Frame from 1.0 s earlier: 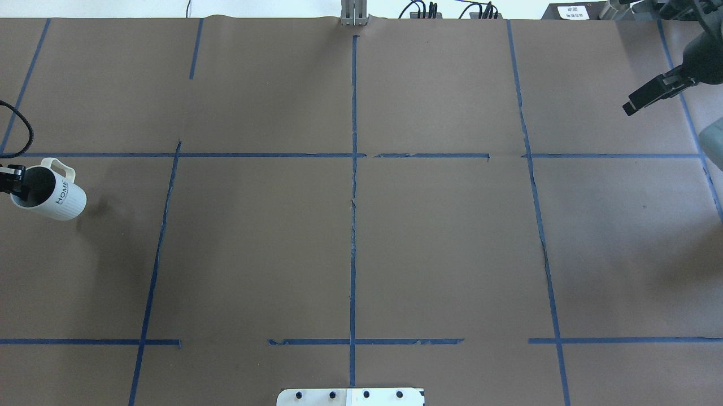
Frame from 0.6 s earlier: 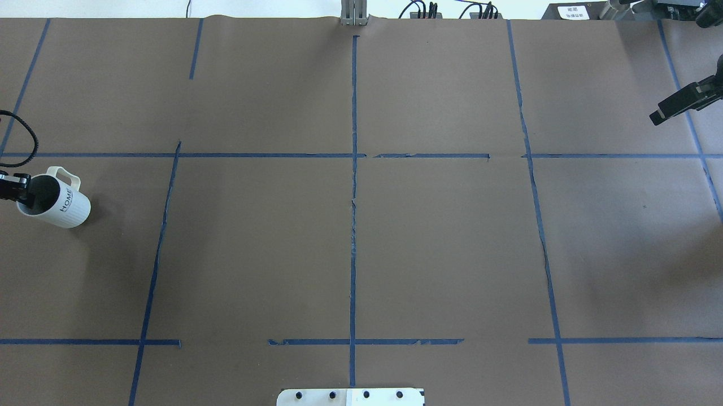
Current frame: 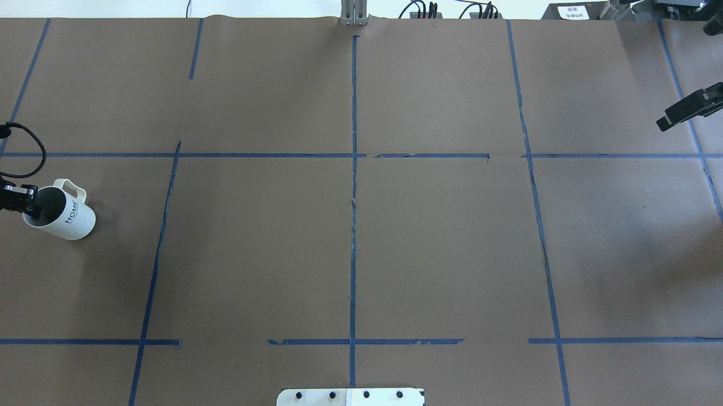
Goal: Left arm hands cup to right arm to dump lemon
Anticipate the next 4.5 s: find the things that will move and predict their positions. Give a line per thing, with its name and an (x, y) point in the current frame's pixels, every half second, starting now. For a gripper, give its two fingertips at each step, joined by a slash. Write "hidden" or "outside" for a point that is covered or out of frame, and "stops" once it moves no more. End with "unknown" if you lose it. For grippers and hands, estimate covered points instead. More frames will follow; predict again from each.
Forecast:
robot's left gripper: (34, 213)/(36, 213) (28, 216)/(42, 216) outside/(37, 208) outside outside outside outside outside stops
robot's right gripper: (660, 125)/(699, 112) (665, 130)/(703, 116) (704, 141)/outside outside outside outside outside outside stops

